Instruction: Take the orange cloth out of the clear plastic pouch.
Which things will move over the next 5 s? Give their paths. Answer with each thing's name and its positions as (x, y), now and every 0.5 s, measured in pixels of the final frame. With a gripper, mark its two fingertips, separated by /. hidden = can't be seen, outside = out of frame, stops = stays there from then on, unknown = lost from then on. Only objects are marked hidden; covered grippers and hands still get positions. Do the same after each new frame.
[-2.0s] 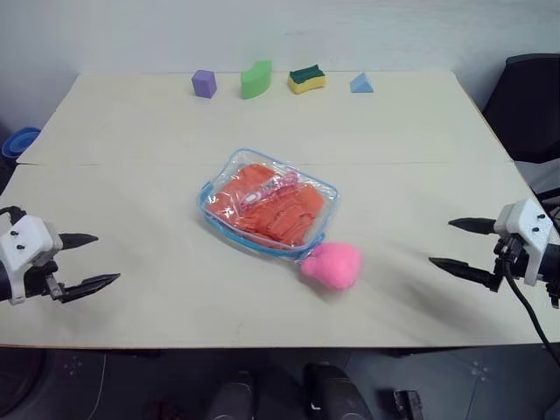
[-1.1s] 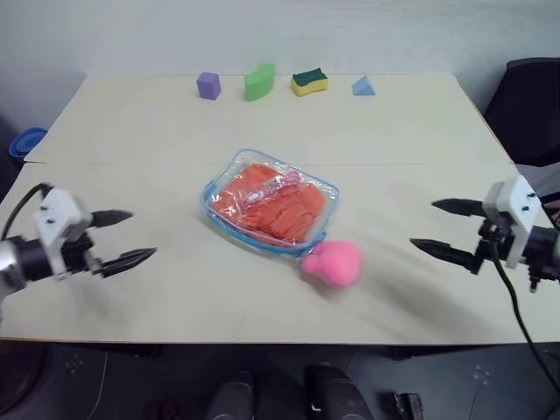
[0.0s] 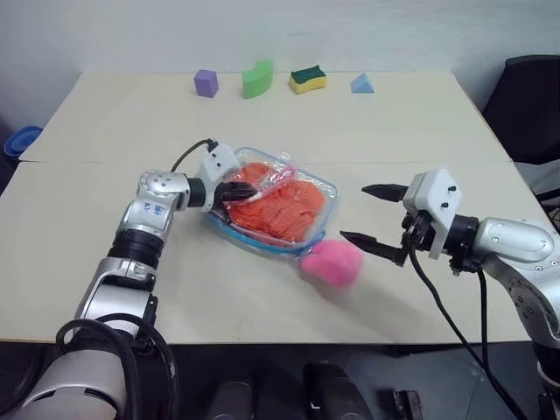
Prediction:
clear plastic pouch with blue trim: (268, 204) (268, 204) (268, 204) (268, 204) (272, 203) (280, 205) (283, 207) (285, 208) stops
orange cloth: (268, 205) (268, 205) (268, 205) (268, 205) (272, 204) (280, 206) (282, 208) (284, 210) stops
pink plush keychain: (333, 265) (333, 265) (333, 265) (333, 265) (337, 263) (347, 266) (345, 273) (343, 280) (337, 282) (345, 286) (348, 281)
pink toothbrush in clear wrapper: (271, 182) (123, 178) (108, 211) (109, 215) hidden (114, 211) stops
left gripper: (256, 188)/(257, 192) (113, 192)/(112, 196) (89, 213)/(118, 225) (188, 193)/(192, 224) (209, 208)/(211, 222) (228, 222)/(229, 228) (230, 212)/(235, 224) (232, 201)/(242, 221) (257, 209)/(266, 234) (322, 247)/(316, 278) (328, 269)/(321, 290)
right gripper: (361, 189)/(339, 232) (340, 197)/(324, 241) (334, 197)/(320, 241) (344, 201)/(328, 243) (350, 206)/(332, 247) (360, 217)/(342, 255) (358, 243)/(343, 270) (355, 269)/(345, 286) (345, 284)/(336, 297) (354, 295)/(341, 327) (359, 267)/(353, 302)

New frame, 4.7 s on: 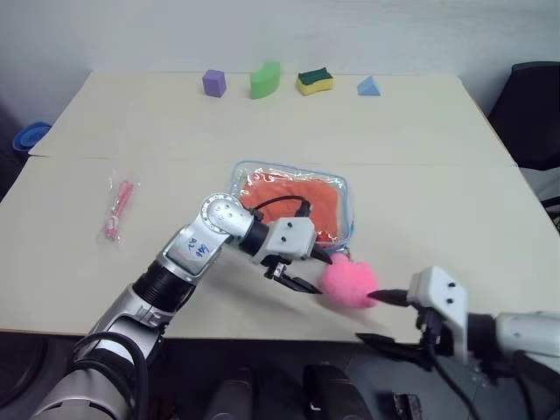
clear plastic pouch with blue trim: (287, 209) (287, 209) (287, 209) (289, 208) (298, 205) (294, 201) (293, 200) (292, 198) (291, 195) (292, 195) (297, 209)
orange cloth: (285, 211) (285, 211) (285, 211) (288, 210) (298, 206) (295, 202) (293, 201) (292, 199) (291, 195) (293, 196) (296, 210)
pink plush keychain: (349, 282) (347, 281) (341, 278) (328, 270) (353, 282) (383, 282) (387, 278) (387, 275) (344, 268) (258, 256) (198, 255)
left gripper: (333, 263)/(323, 293) (325, 273)/(320, 288) (315, 278)/(314, 281) (287, 266)/(286, 269) (254, 254)/(252, 263) (323, 245)/(315, 278) (373, 255)/(358, 299) (381, 264)/(370, 295) (335, 262)/(328, 274) (245, 249)/(242, 257) (181, 249)/(180, 255)
right gripper: (367, 295)/(354, 333) (354, 249)/(352, 280) (344, 215)/(350, 237) (349, 225)/(353, 230) (359, 219)/(363, 224) (353, 218)/(357, 222) (352, 215)/(356, 219) (352, 211)/(355, 215) (349, 211)/(352, 215) (351, 214)/(354, 219) (360, 222)/(363, 228)

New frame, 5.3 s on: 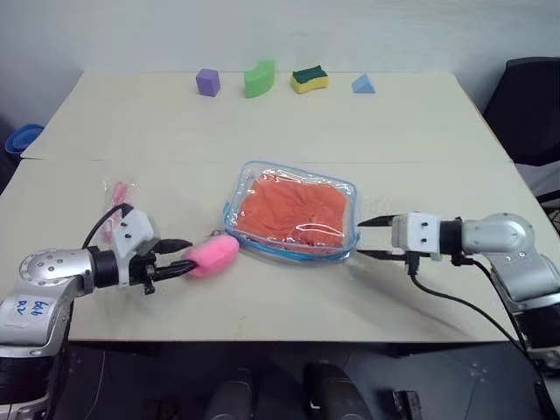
clear plastic pouch with blue trim: (292, 213) (295, 213) (295, 213) (297, 213) (325, 220) (329, 219) (330, 219) (331, 217) (333, 216) (337, 222) (299, 215)
orange cloth: (293, 212) (295, 213) (295, 213) (297, 214) (322, 221) (326, 220) (326, 220) (328, 218) (328, 216) (339, 236) (393, 285)
pink plush keychain: (210, 255) (206, 257) (206, 259) (205, 261) (217, 256) (226, 256) (230, 255) (233, 254) (236, 253) (258, 242) (220, 250)
left gripper: (193, 243)/(199, 263) (178, 204)/(194, 237) (253, 214)/(248, 249) (263, 228)/(264, 234) (299, 220)/(303, 227) (306, 216)/(309, 222) (309, 215)/(313, 220) (312, 211)/(317, 217) (315, 207)/(319, 212) (320, 186)/(325, 190) (269, 201)/(271, 205)
right gripper: (357, 225)/(356, 250) (361, 248)/(348, 291) (343, 262)/(328, 304) (351, 258)/(333, 298) (337, 243)/(333, 260) (332, 228)/(328, 259) (331, 227)/(329, 260) (323, 229)/(322, 252) (315, 234)/(317, 241) (332, 257)/(333, 263) (407, 310)/(409, 315)

